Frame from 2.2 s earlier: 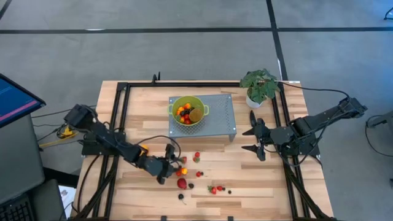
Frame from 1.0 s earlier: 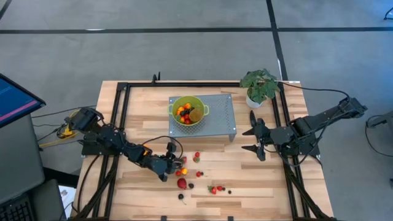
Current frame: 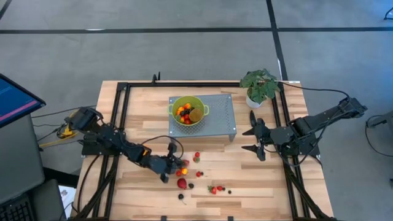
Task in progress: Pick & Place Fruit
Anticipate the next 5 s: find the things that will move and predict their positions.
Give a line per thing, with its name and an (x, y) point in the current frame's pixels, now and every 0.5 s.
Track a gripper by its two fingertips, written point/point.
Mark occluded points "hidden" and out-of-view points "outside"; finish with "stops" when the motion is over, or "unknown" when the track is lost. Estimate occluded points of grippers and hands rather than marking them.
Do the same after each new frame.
red strawberry: (185, 163) (185, 143) (185, 125) (185, 111) (185, 114) stops
robot's left gripper: (184, 164)/(184, 164) (185, 152)/(185, 152) (179, 114)/(180, 115) (184, 108)/(184, 109) (185, 109)/(186, 110) (186, 122)/(187, 130) (183, 156)/(179, 169) (184, 172)/(180, 182) (179, 171)/(176, 180) stops

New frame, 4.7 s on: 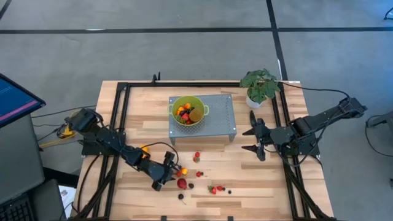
red cherry tomato: (179, 173) (178, 174) (178, 174) (177, 174) (177, 161) (179, 129) (178, 108) stops
robot's left gripper: (178, 171)/(175, 179) (180, 171)/(177, 179) (181, 174)/(179, 180) (181, 175)/(179, 179) (184, 170)/(182, 175) (185, 128)/(186, 134) (182, 102)/(184, 106) (182, 104)/(184, 108) (183, 107)/(187, 116) (186, 140)/(184, 153) (184, 163)/(180, 174)

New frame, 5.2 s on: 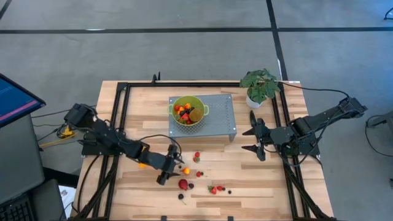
dark blueberry: (180, 167) (180, 167) (180, 167) (181, 167) (181, 167) (181, 160) (181, 150) (183, 115) (186, 113) stops
robot's left gripper: (184, 164)/(180, 175) (183, 164)/(180, 174) (181, 164)/(180, 171) (181, 165)/(180, 169) (180, 166)/(180, 168) (182, 165)/(182, 168) (184, 149)/(184, 152) (184, 114)/(185, 116) (188, 111)/(188, 114) (187, 110)/(189, 115) (184, 109)/(187, 120)

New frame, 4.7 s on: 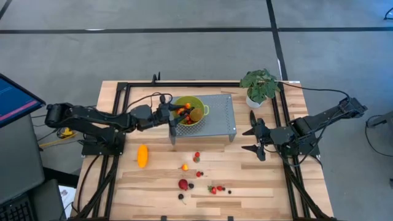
yellow cherry: (185, 167) (185, 167) (185, 167) (185, 167) (185, 167) (185, 167) (185, 167) (185, 167) (184, 168) (190, 163) (188, 140)
robot's left gripper: (186, 107)/(189, 115) (183, 119)/(184, 132) (181, 162)/(176, 175) (187, 167)/(184, 178) (187, 167)/(184, 179) (188, 162)/(186, 173) (187, 163)/(185, 174) (187, 166)/(185, 173) (187, 166)/(186, 171) (193, 166)/(192, 171) (193, 139)/(193, 145)

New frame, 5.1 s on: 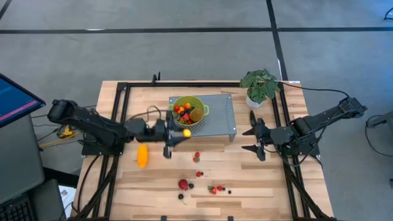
yellow cherry: (187, 133) (186, 110) (185, 106) (190, 105) (194, 105) stops
robot's left gripper: (191, 131)/(191, 137) (189, 106)/(190, 111) (187, 103)/(189, 108) (187, 103)/(190, 110) (189, 109)/(192, 121) (187, 154)/(182, 168) (183, 178)/(176, 190) (185, 178)/(178, 189) (184, 179)/(178, 189) (186, 180)/(179, 191) (188, 180)/(181, 191)

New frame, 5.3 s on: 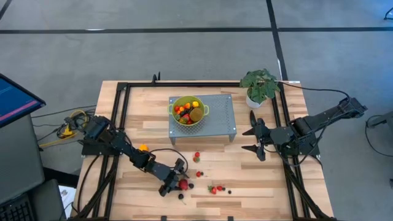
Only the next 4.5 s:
dark red pomegranate: (183, 184) (184, 184) (184, 184) (182, 165) (180, 147) (183, 117) (182, 106) (181, 104) stops
robot's left gripper: (189, 179)/(182, 191) (187, 181)/(183, 189) (187, 181)/(183, 189) (187, 177)/(183, 187) (184, 141)/(183, 153) (185, 111)/(188, 121) (181, 99)/(186, 108) (181, 99)/(185, 108) (181, 99)/(186, 111) (183, 105)/(188, 118)

